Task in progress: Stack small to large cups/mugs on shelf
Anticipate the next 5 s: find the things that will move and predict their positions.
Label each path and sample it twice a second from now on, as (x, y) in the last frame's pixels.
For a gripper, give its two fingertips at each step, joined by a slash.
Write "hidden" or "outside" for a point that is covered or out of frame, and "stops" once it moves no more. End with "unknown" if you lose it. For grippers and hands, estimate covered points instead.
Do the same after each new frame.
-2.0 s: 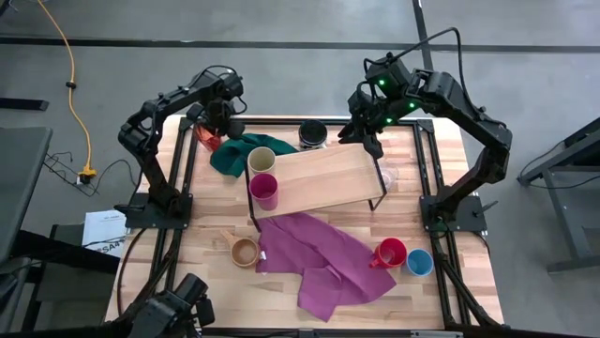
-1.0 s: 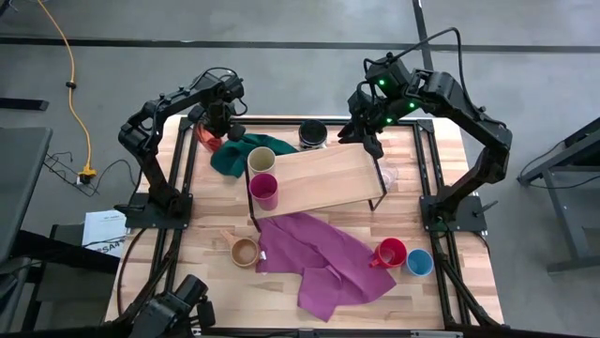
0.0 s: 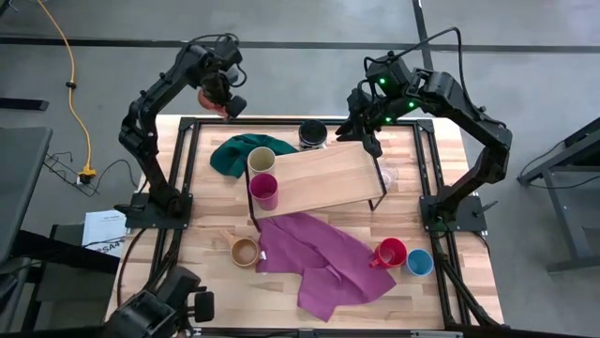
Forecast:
red translucent glass: (213, 100) (238, 95) (259, 98) (277, 107) (292, 121) (302, 135) (307, 145) (306, 150) (304, 154) stops
robot's left gripper: (221, 105)/(221, 105) (238, 101)/(238, 101) (255, 100)/(255, 100) (270, 116)/(270, 116) (281, 131)/(281, 131) (292, 139)/(292, 139) (296, 156)/(296, 156) (292, 158)/(292, 158) (296, 160)/(296, 160) (294, 161)/(294, 161) (290, 162)/(290, 162)
robot's right gripper: (337, 141)/(336, 136) (337, 141)/(336, 136) (337, 141)/(336, 136) (334, 137)/(333, 132) (334, 133)/(334, 128) (332, 127)/(332, 122) (334, 122)/(334, 117) stops

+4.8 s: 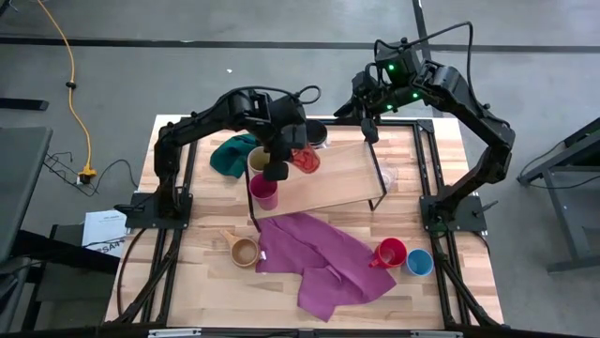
red translucent glass: (303, 157) (302, 159) (303, 160) (304, 163) (302, 163) (301, 166) (299, 170) (298, 173) (297, 173) (298, 170) (298, 167)
robot's left gripper: (291, 162)/(291, 162) (290, 162)/(290, 162) (292, 164)/(292, 164) (293, 166)/(293, 166) (293, 166)/(293, 166) (293, 167)/(293, 168) (293, 168)/(293, 170) (294, 171)/(293, 172) stops

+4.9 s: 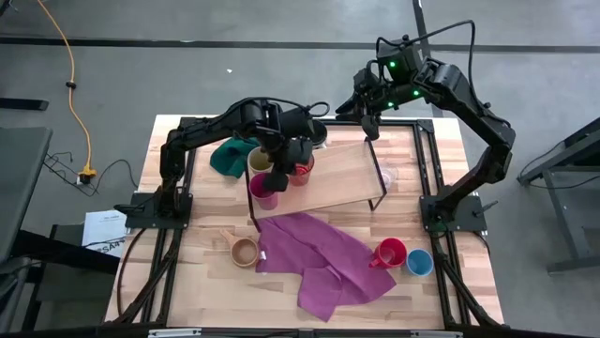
robot's left gripper: (294, 174)/(294, 176) (301, 168)/(301, 170) (297, 127)/(297, 129) (256, 95)/(257, 97) (216, 83)/(217, 85) (218, 118)/(219, 120) (217, 129)/(218, 130) (207, 127)/(208, 128) (206, 125)/(207, 126) (206, 121)/(206, 123) (212, 129)/(213, 131)
robot's right gripper: (336, 118)/(336, 114) (335, 117)/(335, 112) (336, 118)/(337, 114) (337, 117)/(337, 116) (336, 111)/(336, 111) (338, 114)/(338, 114) (324, 138)/(324, 138) (329, 120)/(329, 120) (416, 84)/(416, 84) (459, 105)/(459, 105) (382, 148)/(382, 148)

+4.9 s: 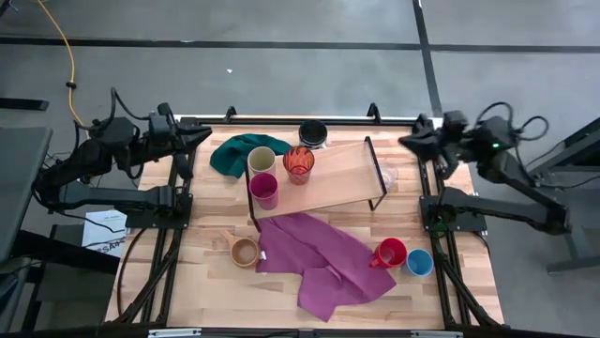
robot's left gripper: (212, 129)/(213, 131) (212, 134)/(213, 135) (208, 138)/(209, 140) (208, 143)/(209, 144) stops
robot's right gripper: (395, 141)/(395, 141) (345, 160)/(345, 160) (325, 168)/(325, 168) (316, 170)/(316, 170) (318, 173)/(318, 173) (314, 179)/(314, 178) (306, 178)/(306, 178) (307, 173)/(307, 173) (307, 169)/(307, 169) (306, 167)/(306, 167) (306, 164)/(306, 164)

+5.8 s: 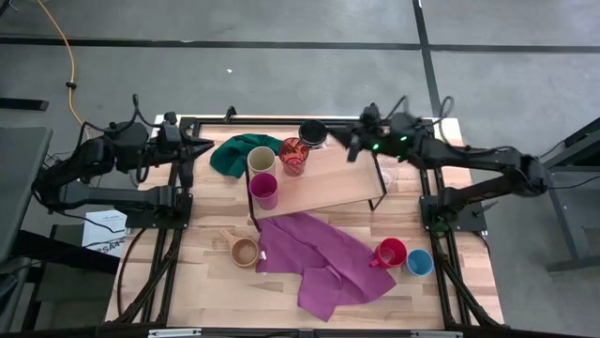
robot's left gripper: (215, 143)/(215, 144) (234, 117)/(235, 118) (230, 90)/(231, 91) (233, 82)/(235, 83) (227, 84)/(229, 85) (228, 91)/(229, 92) (235, 99)/(236, 100) (239, 107)/(240, 108) (230, 109)/(231, 110) (227, 118)/(227, 119) (225, 116)/(225, 117)
robot's right gripper: (324, 128)/(324, 128) (347, 96)/(347, 96) (363, 71)/(363, 71) (361, 67)/(361, 67) (360, 68)/(360, 68) (357, 74)/(357, 74) (350, 88)/(350, 88) (360, 98)/(360, 98) (365, 107)/(365, 107) (365, 116)/(365, 116) (364, 122)/(364, 122)

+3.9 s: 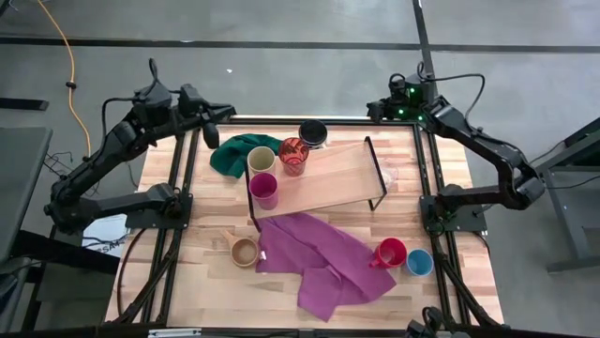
red translucent glass: (293, 156) (293, 156) (293, 156) (293, 156) (292, 157) (291, 159) (289, 161) (287, 164) stops
wooden shelf with black frame: (316, 181) (316, 181) (316, 181) (316, 181) (315, 182) (313, 184) (311, 187) (307, 191) stops
beige cup: (262, 163) (262, 163) (262, 163) (262, 163) (260, 164) (258, 165) (256, 167) (253, 169) stops
magenta cup: (264, 192) (264, 192) (264, 192) (264, 192) (263, 192) (261, 193) (258, 195) (253, 197) stops
robot's left gripper: (230, 107)/(231, 108) (228, 119)/(229, 121) stops
robot's right gripper: (366, 105)/(366, 105) (365, 114)/(365, 114) (364, 122)/(364, 122) (362, 129)/(362, 129) (364, 133)/(364, 133) (364, 136)/(364, 136) (360, 143)/(360, 143) (359, 149)/(359, 149) (361, 150)/(361, 150) (363, 150)/(363, 150) (363, 156)/(363, 156)

